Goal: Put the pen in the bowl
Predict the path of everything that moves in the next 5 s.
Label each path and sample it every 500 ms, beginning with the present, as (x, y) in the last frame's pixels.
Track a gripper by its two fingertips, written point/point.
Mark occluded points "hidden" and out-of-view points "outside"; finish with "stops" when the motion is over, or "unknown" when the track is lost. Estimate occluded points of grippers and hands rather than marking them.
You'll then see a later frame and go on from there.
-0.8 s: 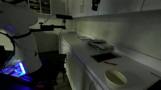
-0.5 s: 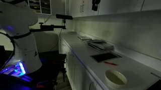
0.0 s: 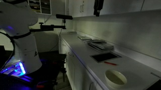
red pen: (111, 64) (111, 64) (111, 64) (111, 64) (111, 64) (111, 63) (115, 65) (120, 65) (125, 64) (126, 63) (124, 68)
gripper: (98, 16)/(95, 15) (103, 44)/(101, 40) (107, 58)/(105, 53) (107, 62)/(107, 58) (109, 64)/(109, 61) (110, 64)/(110, 63) (114, 65)/(114, 64) (120, 66)/(121, 65) (123, 65)/(124, 65) (124, 63)/(126, 63) (122, 69)/(123, 70)

